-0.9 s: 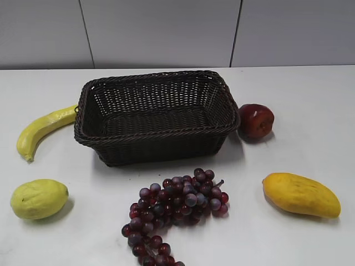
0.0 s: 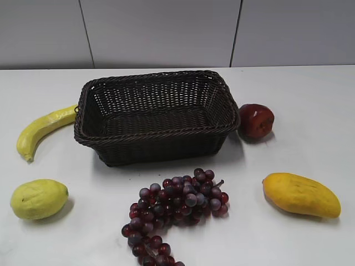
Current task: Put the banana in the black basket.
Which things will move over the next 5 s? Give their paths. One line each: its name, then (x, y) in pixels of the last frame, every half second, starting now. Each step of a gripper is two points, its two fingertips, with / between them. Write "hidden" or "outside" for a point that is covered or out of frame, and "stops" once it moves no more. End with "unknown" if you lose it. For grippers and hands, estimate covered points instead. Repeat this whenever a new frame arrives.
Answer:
yellow banana: (43, 127) (43, 127) (43, 127) (43, 127) (43, 127) (43, 127) (46, 126) (44, 99) (33, 39) (92, 44) (136, 65)
robot's left gripper: outside outside outside outside/(12, 112) (21, 114)/(46, 124) (35, 117)/(59, 127) (44, 126)/(55, 131) (34, 119)/(46, 124) (15, 41)/(30, 46) (101, 24)/(115, 32) (125, 73)/(136, 82)

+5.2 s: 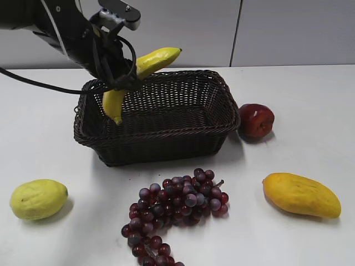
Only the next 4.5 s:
yellow banana: (135, 76) (139, 104) (142, 117) stops
robot's left gripper: (126, 76)/(136, 86) (121, 73)/(141, 92) (102, 62)/(125, 80) outside/(3, 70) outside outside outside stops

